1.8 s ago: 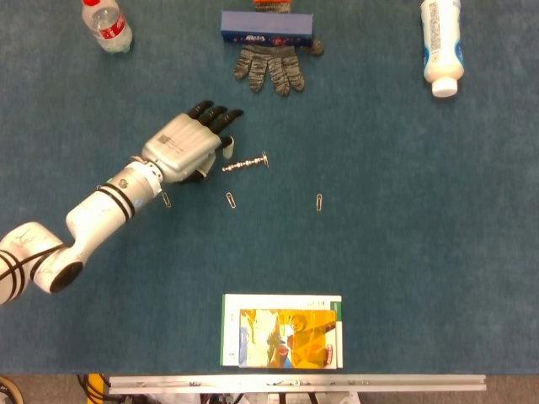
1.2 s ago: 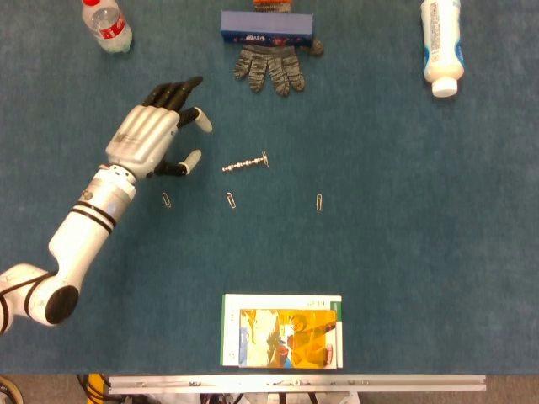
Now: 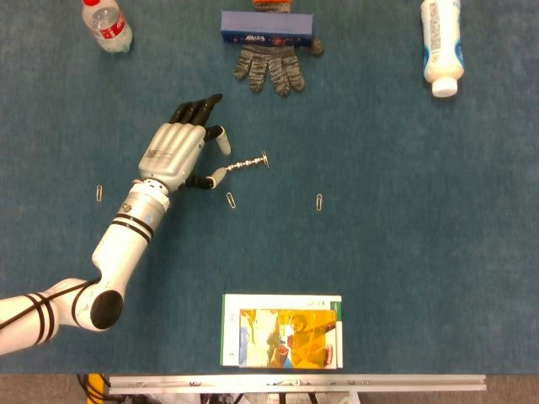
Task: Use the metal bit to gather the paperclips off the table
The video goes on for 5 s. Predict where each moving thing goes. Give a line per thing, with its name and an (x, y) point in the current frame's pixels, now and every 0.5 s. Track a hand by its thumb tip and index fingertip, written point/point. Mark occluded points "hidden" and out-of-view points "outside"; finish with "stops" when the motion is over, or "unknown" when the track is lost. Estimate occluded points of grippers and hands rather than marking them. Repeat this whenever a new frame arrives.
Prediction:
white five-fingered robot hand: (224, 169)/(227, 153) (227, 172)/(231, 157) (228, 170)/(230, 157) (230, 169)/(230, 158) (234, 174)/(234, 159) (236, 174)/(235, 158) (237, 171)/(236, 156) (233, 164)/(231, 147) stops

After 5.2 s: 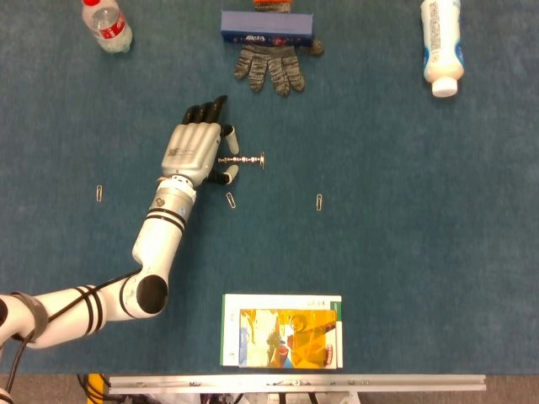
beaded metal bit: (240, 159) (240, 159) (240, 159) (240, 159) (239, 160) (237, 160) (236, 159) (234, 158) (229, 157) (214, 166) (206, 181)
silver paperclip: (262, 160) (262, 160) (262, 160) (262, 160) (261, 160) (259, 159) (259, 158) (257, 157) (252, 156) (238, 165) (230, 181)
white five-fingered robot hand: (237, 166)/(237, 153) (237, 165)/(237, 155) (239, 165)/(238, 155) (239, 164)/(238, 156) (237, 164)/(236, 157) (236, 164)/(234, 156) (234, 163)/(232, 155) (231, 162)/(227, 155) (225, 162)/(222, 156) (210, 170)/(206, 164) (201, 185)/(198, 179)

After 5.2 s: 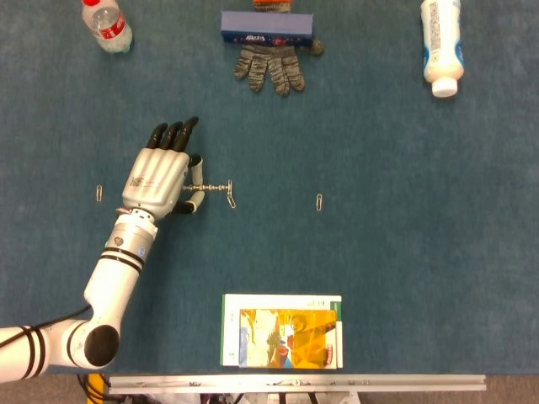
beaded metal bit: (206, 188) (207, 193) (200, 194) (172, 190) (152, 195) (139, 197) (113, 193) (98, 193) (84, 195) (68, 190) (60, 185)
silver paperclip: (230, 188) (230, 194) (222, 195) (195, 189) (176, 193) (163, 194) (138, 188) (123, 186) (108, 188) (92, 181) (83, 186)
silver paperclip: (231, 200) (231, 200) (225, 199) (198, 193) (178, 196) (166, 197) (142, 191) (127, 190) (113, 191) (98, 184) (84, 190)
silver paperclip: hidden hidden hidden hidden (166, 200) (159, 199) (135, 194) (120, 193) (106, 195) (91, 188) (79, 191)
silver paperclip: (99, 194) (99, 194) (99, 194) (99, 194) hidden hidden (99, 194) (99, 194) (93, 195) (80, 190) (69, 191)
white five-fingered robot hand: (201, 191)/(199, 185) (202, 197)/(199, 191) (194, 198)/(191, 192) (167, 194)/(164, 188) (148, 199)/(144, 193) (136, 201)/(131, 195) (112, 198)/(106, 191) (97, 197)/(91, 191) (82, 199)/(76, 193) (67, 194)/(60, 188) (56, 189)/(43, 150)

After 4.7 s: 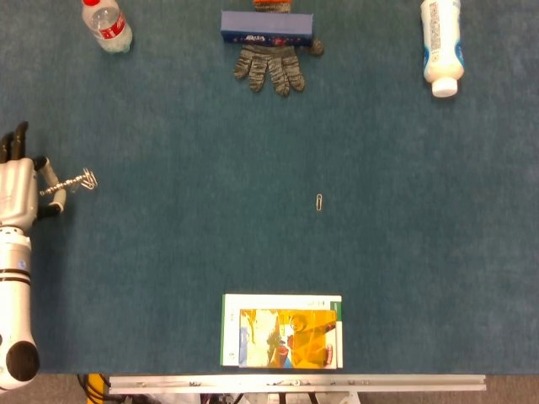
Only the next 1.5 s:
silver paperclip: (87, 177) (80, 193) stops
silver paperclip: (93, 179) (78, 197) stops
silver paperclip: (87, 183) (74, 196) stops
silver paperclip: (75, 186) (65, 194) stops
white five-fingered robot hand: (61, 190)/(55, 184) (52, 189)/(35, 128) (34, 164)/(11, 102) (22, 184)/(10, 131)

